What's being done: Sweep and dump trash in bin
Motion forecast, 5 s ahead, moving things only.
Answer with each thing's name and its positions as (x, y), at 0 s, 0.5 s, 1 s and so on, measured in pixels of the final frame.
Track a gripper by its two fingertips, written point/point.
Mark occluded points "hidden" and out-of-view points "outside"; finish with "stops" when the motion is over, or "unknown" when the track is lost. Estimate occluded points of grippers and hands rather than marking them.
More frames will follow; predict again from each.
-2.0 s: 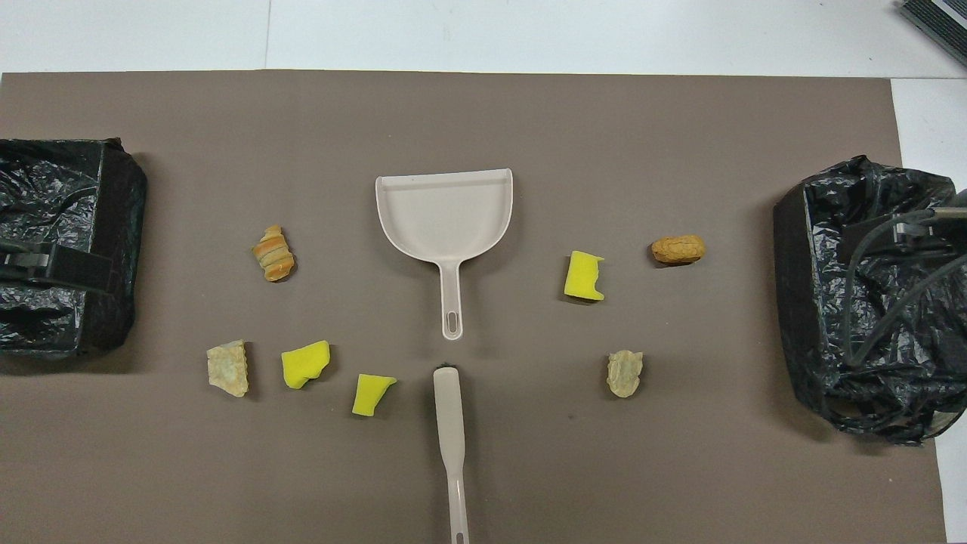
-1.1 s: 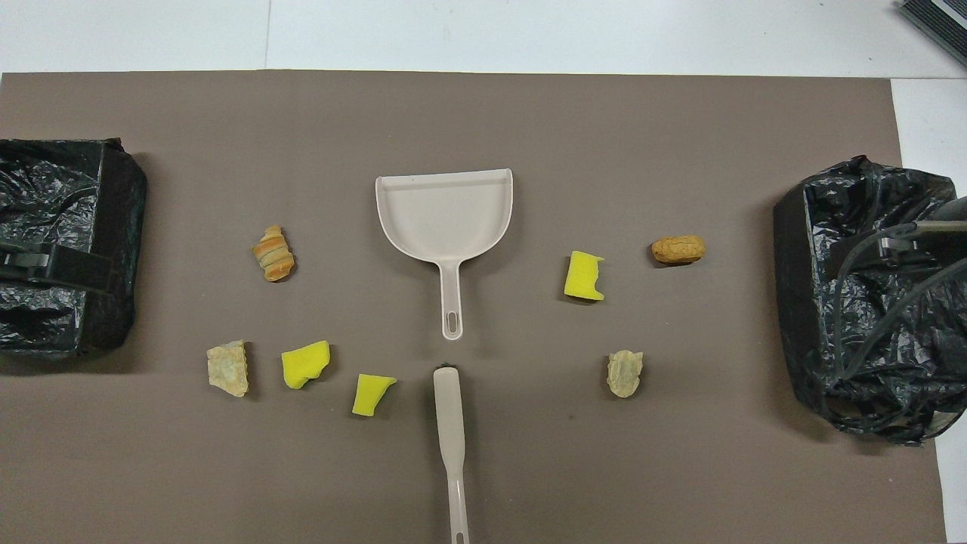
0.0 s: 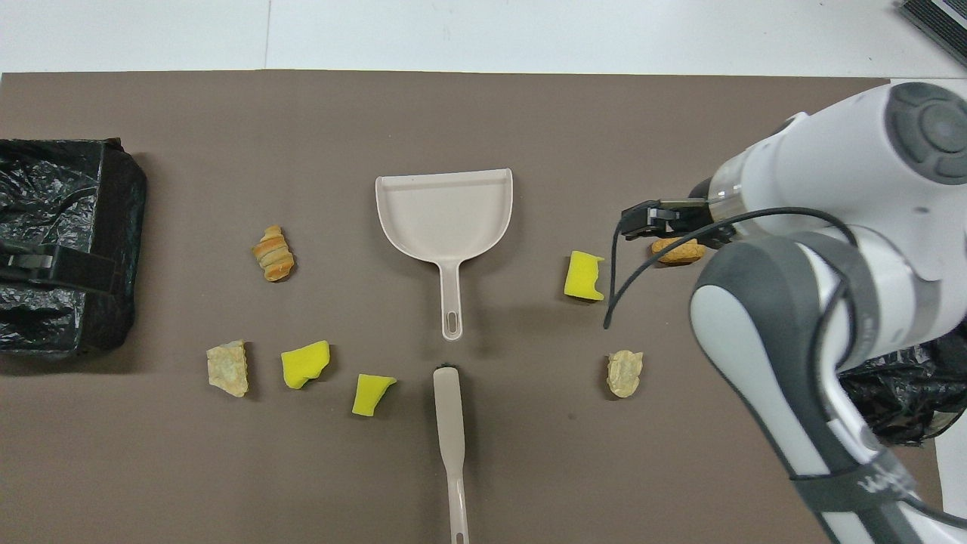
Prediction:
beige dustpan: (446, 227) (446, 227) (446, 227) (446, 227) (446, 227) (431, 226) (466, 208) (519, 198) (560, 204) (565, 224) (549, 258)
robot's left gripper: (108, 282)/(12, 276) (123, 285)/(28, 277) (251, 360)/(161, 350) (267, 405)/(179, 394) (264, 404)/(177, 394) (264, 412)/(177, 404) (271, 415)/(186, 406) (364, 441)/(289, 427) (456, 482)/(392, 473) (479, 491)/(422, 486) (466, 507)/(448, 506)
robot's right gripper: (687, 234)/(622, 231) (578, 246)/(516, 245) (496, 285)/(439, 285) (482, 287)/(441, 289) (479, 288)/(439, 297) (465, 300)/(439, 308) (480, 283)/(461, 289) (594, 240)/(576, 252) (644, 230)/(631, 246) (664, 223)/(658, 243) (639, 246)/(637, 267)

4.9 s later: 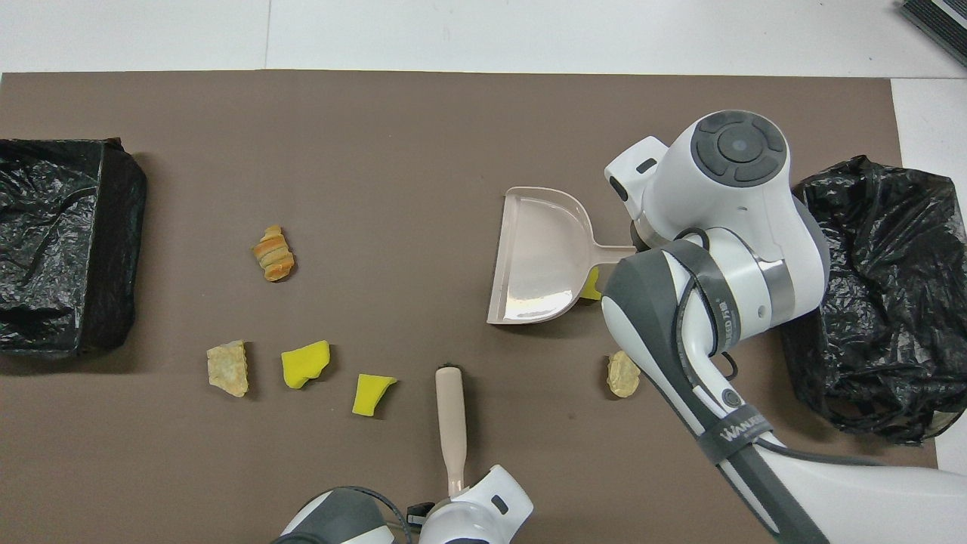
beige dustpan: (550, 257) (546, 266) (522, 273) (493, 310) (477, 336) (475, 347) (466, 357) (459, 363) (458, 364) (466, 362) (479, 355)
beige hand brush: (453, 450) (438, 446) (329, 377) (270, 386) (220, 387) (191, 378) (188, 377) (214, 380) (298, 384) (374, 395) (421, 391)
pale bread chunk: (228, 367) (228, 367) (228, 367) hidden hidden (228, 367) (227, 369) (248, 376) (327, 386) (402, 396) hidden
yellow sponge piece: (305, 363) (305, 363) hidden (305, 363) (305, 363) (305, 363) (305, 363) (305, 363) (369, 361) (423, 357) (454, 348)
yellow sponge piece: (372, 393) (372, 393) (372, 393) (372, 393) (372, 393) (372, 393) (372, 393) (372, 393) (387, 397) (432, 404) (472, 398)
robot's left gripper: (469, 507)/(446, 506) (442, 502)/(424, 500) (322, 422)/(303, 421) (255, 423)/(235, 425) (235, 436)/(215, 438) (194, 414)/(174, 419) (199, 423)/(180, 426) (209, 424)/(190, 426) (301, 427)/(284, 427) (382, 438)/(365, 438) (437, 440)/(420, 441)
robot's right gripper: (639, 245)/(637, 265) (632, 253)/(630, 274) (603, 260)/(603, 281) (576, 289)/(577, 310) (560, 323)/(562, 344) (562, 331)/(563, 353) (552, 344)/(552, 365) (543, 353)/(543, 374) (544, 353)/(544, 374) (551, 353)/(551, 374) (564, 346)/(564, 367)

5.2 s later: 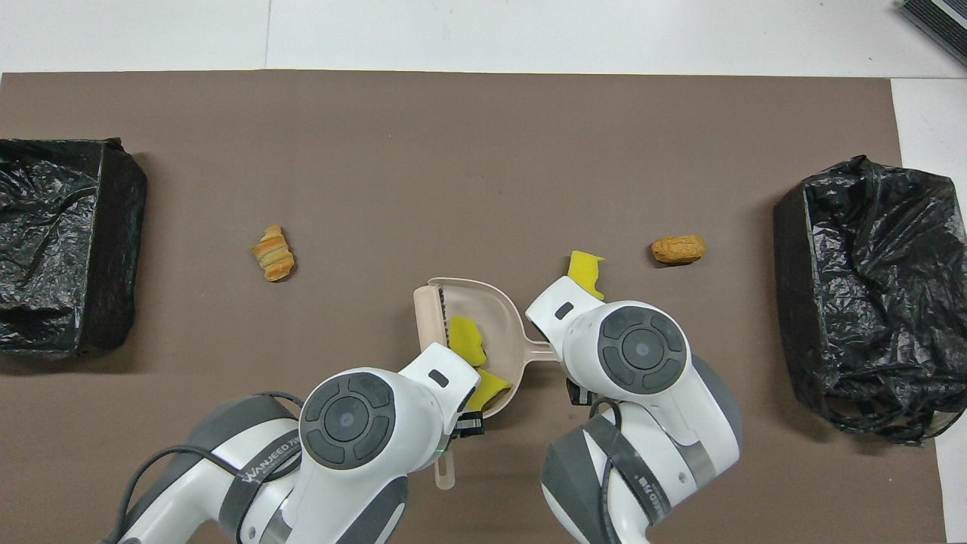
beige dustpan: (485, 349) (478, 332) (458, 311) (440, 298) (444, 304) (448, 309) (462, 305) (480, 300) (511, 291) (583, 276) (697, 260)
beige hand brush: (437, 382) (371, 340) (270, 275) (215, 237) (238, 257) (318, 294) (374, 317) (409, 329) (389, 319) (371, 321) (373, 326)
striped croissant piece: (273, 254) (273, 254) (273, 254) (273, 254) (284, 257) (358, 276) (412, 282) (452, 282) (483, 273) (554, 258) (661, 242)
pale bread chunk: hidden hidden (420, 346) (401, 333) (405, 340) (409, 347) (426, 343) (447, 336) (476, 328) (548, 317) (658, 304)
yellow sponge piece: (465, 342) (459, 322) (441, 300) (423, 288) (427, 296) (430, 302) (458, 300) (492, 296) (525, 285) (598, 270) (710, 254)
yellow sponge piece: (485, 390) (477, 371) (458, 350) (440, 335) (444, 342) (448, 348) (461, 345) (478, 339) (513, 330) (588, 316) (700, 303)
robot's left gripper: (451, 426)/(434, 429) (419, 404)/(402, 409) (276, 323)/(258, 325) (213, 273)/(195, 273) (233, 303)/(217, 301) (323, 337)/(306, 336) (389, 369)/(372, 369) (424, 373)/(407, 374) (403, 368)/(385, 370) (381, 366)/(362, 368) (383, 370)/(364, 373)
robot's right gripper: (571, 339)/(571, 360) (570, 324)/(569, 345) (546, 304)/(545, 324) (521, 282)/(521, 302) (530, 292)/(530, 312) (535, 297)/(534, 317) (545, 296)/(544, 316) (566, 293)/(565, 312) (598, 278)/(598, 299) (673, 256)/(674, 277) (807, 234)/(809, 256)

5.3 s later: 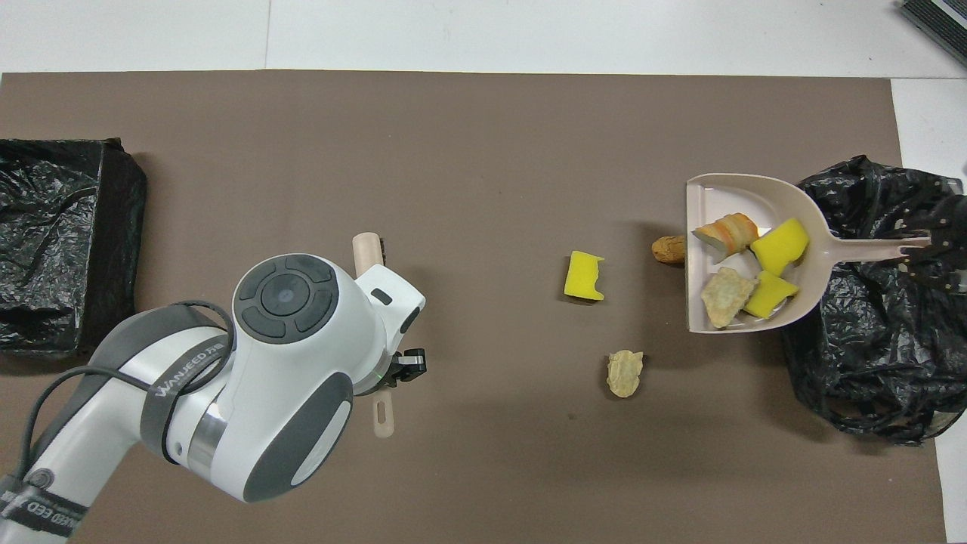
beige dustpan: (768, 251) (888, 262) (954, 285) (961, 289) (960, 266) (934, 237) (843, 203) (745, 194) (669, 183) (615, 184) (554, 199)
beige hand brush: (375, 329) (388, 345) (423, 398) (466, 470) (477, 500) (476, 503) stops
striped croissant piece: (727, 233) (844, 241) (911, 264) (910, 282) (908, 288) (908, 290) (908, 290) hidden hidden (908, 290) (908, 290)
pale bread chunk: (727, 296) (843, 305) (914, 325) (901, 331) (872, 328) (872, 328) (872, 328) (872, 328) hidden (872, 328) (872, 328)
yellow sponge piece: (780, 245) (898, 254) (958, 272) (943, 268) (899, 250) (883, 254) (885, 254) (885, 254) hidden (885, 254) (885, 254)
yellow sponge piece: (769, 295) (887, 304) (955, 320) (941, 324) (906, 325) (911, 342) stops
robot's left gripper: (390, 376)/(372, 379) (396, 380)/(378, 383) (436, 444)/(418, 447) (485, 537)/(467, 539) outside outside outside outside (491, 489)/(430, 496) (427, 413)/(365, 413) (360, 349)/(295, 342)
robot's right gripper: (891, 237)/(893, 260) outside outside outside outside outside (965, 241)/(946, 261) (830, 250)/(809, 262) (719, 241)/(697, 247) (658, 244)/(637, 247) (584, 265)/(563, 267)

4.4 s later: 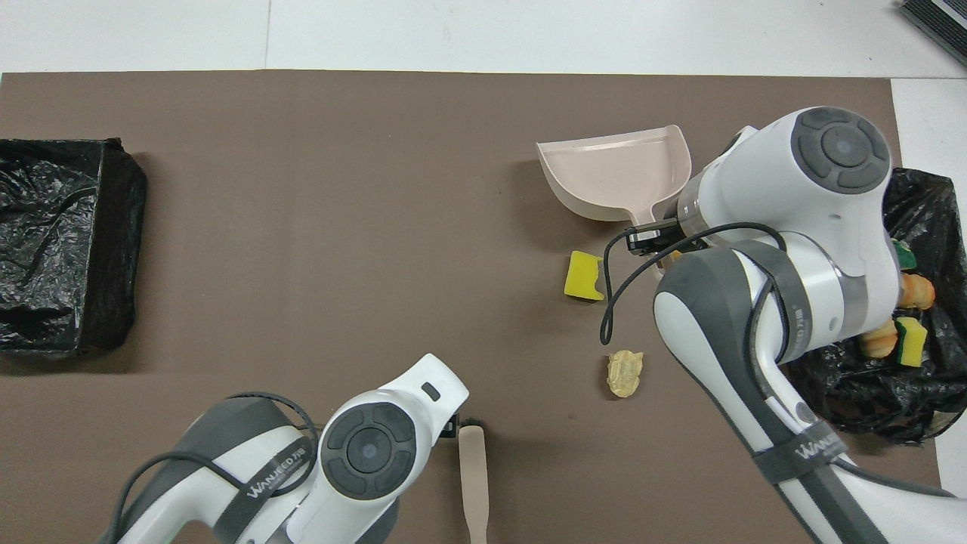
beige dustpan: (623, 183) (565, 195) (476, 227) (448, 242) stops
beige hand brush: (474, 508) (474, 508) (474, 508) (474, 508) (474, 508) (474, 508) (474, 508) (476, 508) (488, 499) (533, 439) (631, 355)
robot's left gripper: (434, 419)/(372, 420) (372, 360)/(307, 355) (262, 304)/(187, 292) (183, 291)/(96, 279) (187, 293)/(101, 281) (185, 303)/(99, 291) (182, 306)/(96, 294) (181, 306)/(94, 295) (179, 306)/(92, 295) (176, 305)/(89, 294) (184, 307)/(98, 295)
robot's right gripper: (663, 244)/(641, 247) (595, 261)/(574, 264) (491, 298)/(470, 299) (459, 315)/(436, 315) (489, 335)/(427, 336) (487, 463)/(423, 460) (507, 528)/(445, 524) outside outside (535, 475)/(518, 472) (636, 382)/(618, 382)

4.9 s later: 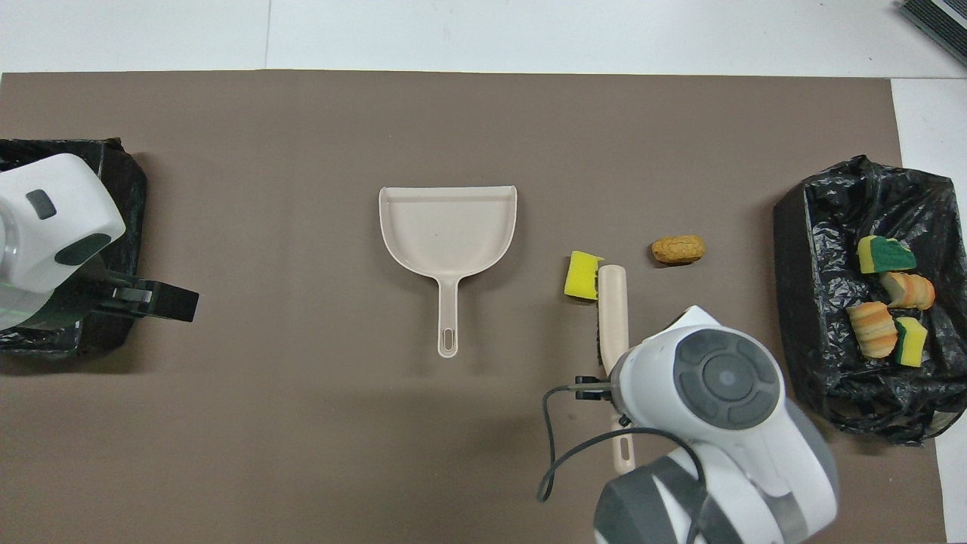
beige dustpan: (447, 243) (447, 243) (447, 243) (447, 243) (446, 240) (438, 232) (432, 269) (441, 298) (449, 301) stops
beige hand brush: (618, 363) (734, 294) (734, 279) (713, 293) (689, 309) (654, 325) (647, 342) (655, 372) (633, 390) (591, 366) (539, 353)
yellow sponge piece: (583, 275) (583, 275) (583, 275) (583, 275) (583, 275) (577, 276) (564, 278) (564, 278) (564, 278) (557, 276) (527, 261)
brown bread nugget: (678, 249) (678, 249) (678, 249) (656, 258) (632, 268) (607, 277) (596, 281) (598, 281) (598, 281) (590, 271) (572, 254)
small pale pastry piece: hidden (624, 373) (624, 373) (624, 373) (624, 373) (624, 373) (624, 373) (621, 374) (605, 366) (568, 340) (514, 325)
robot's left gripper: (184, 307)/(98, 295) (276, 304)/(196, 292) (422, 298)/(358, 289) (470, 315)/(414, 309) (457, 314)/(426, 311) (415, 300)/(397, 293) (359, 325)/(348, 308) (356, 322)/(353, 302) stops
robot's right gripper: (624, 392)/(606, 391) (750, 320)/(733, 323) (753, 297)/(737, 303) (752, 305)/(737, 312) (709, 325)/(695, 332) (670, 345)/(655, 350) (663, 358)/(647, 360) (676, 399)/(659, 398) (640, 426)/(624, 421) (582, 384)/(569, 376) (527, 371)/(513, 366)

